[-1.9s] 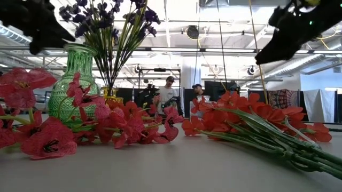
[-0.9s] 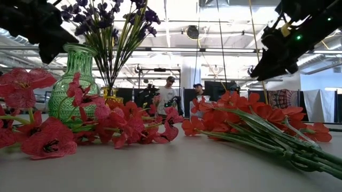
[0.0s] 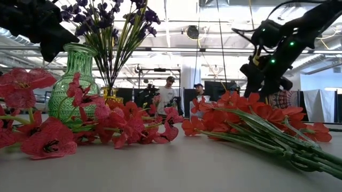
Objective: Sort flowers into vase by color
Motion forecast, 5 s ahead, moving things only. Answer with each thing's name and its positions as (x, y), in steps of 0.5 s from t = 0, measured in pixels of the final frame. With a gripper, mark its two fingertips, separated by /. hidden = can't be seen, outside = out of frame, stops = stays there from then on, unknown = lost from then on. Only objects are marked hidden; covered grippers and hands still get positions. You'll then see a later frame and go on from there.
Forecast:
pink flower bunch with thin stems: hidden hidden hidden hidden hidden hidden hidden (219, 72) (210, 28) (214, 11) (222, 13)
robot's right gripper: (244, 99)/(255, 101) (254, 115)/(265, 114) (256, 126)/(268, 124) (259, 126)/(268, 125) (260, 127)/(265, 126) (262, 126)/(262, 126) (247, 118)/(247, 118) (225, 81)/(225, 81) (214, 37)/(214, 37) (212, 18)/(212, 18) (225, 27)/(225, 27)

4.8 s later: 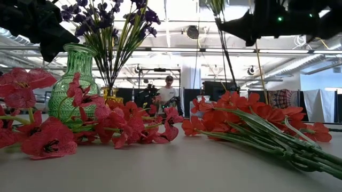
pink flower bunch with thin stems: (218, 13) (229, 13) (218, 13) (207, 16) (201, 22) (199, 27) (195, 34) (187, 39) (178, 38) stops
clear glass vase: (203, 111) (203, 111) (203, 111) (203, 111) (203, 111) (205, 111) (209, 111) stops
robot's right gripper: (219, 28)/(219, 28) (227, 26)/(227, 26) (220, 27)/(220, 27) (202, 30)/(202, 30) (199, 34)/(199, 34) (198, 41)/(198, 41) (197, 49)/(198, 50) (198, 47)/(200, 52) (218, 39)/(217, 47) (242, 61)/(237, 70) (264, 84)/(256, 94)

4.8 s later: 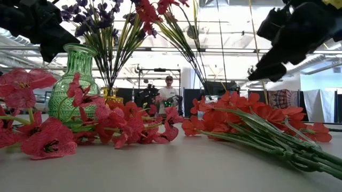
red flower bunch: (243, 115) (243, 115) (243, 115) (243, 115) (241, 92) (238, 54) (240, 24) (245, 7) (242, 13) (239, 14) (239, 14)
robot's right gripper: (256, 68)/(249, 79) (270, 112)/(262, 117) (271, 128)/(264, 129) (269, 129)/(268, 129) (270, 128)/(269, 129) (245, 70)/(245, 70) (246, 18)/(246, 18) (244, 8)/(244, 8) (242, 17)/(242, 17) stops

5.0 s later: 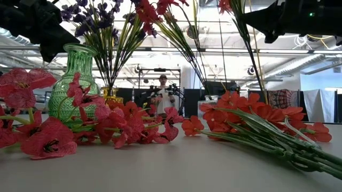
red flower bunch: (239, 14) (238, 10) (232, 6) (218, 3) (213, 4) (212, 3) (207, 1) (202, 0) stops
robot's left gripper: (80, 52)/(79, 44) (80, 52)/(79, 44) (80, 49)/(78, 41) (69, 20)/(60, 8) outside outside outside outside outside outside outside
robot's right gripper: (239, 18)/(239, 18) (241, 11)/(241, 11) (233, 3)/(233, 3) outside outside outside outside outside outside outside outside

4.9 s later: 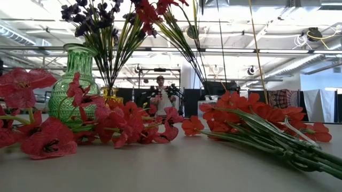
red flower bunch: (202, 0) (204, 0) (205, 0) hidden hidden hidden (69, 0) (78, 0) (82, 2) (84, 4) (91, 16)
robot's left gripper: outside outside outside outside outside outside outside outside outside outside (97, 1)/outside

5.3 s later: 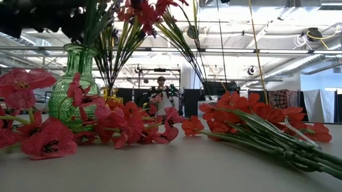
red flower bunch: (95, 24) (81, 24) (82, 28) (84, 32) (84, 32) (87, 32) stops
robot's left gripper: (97, 16)/(86, 3) (77, 9)/outside (58, 19)/(41, 4) (58, 55)/(45, 45) (70, 74)/(64, 68) (70, 101)/(65, 100) (71, 111)/(66, 113) (73, 116)/(69, 119) (73, 120)/(70, 124) (73, 124)/(70, 127) (65, 128)/(65, 129)
robot's right gripper: outside outside outside outside outside outside/(226, 8) (230, 3)/(220, 19) (227, 5)/(218, 20) stops

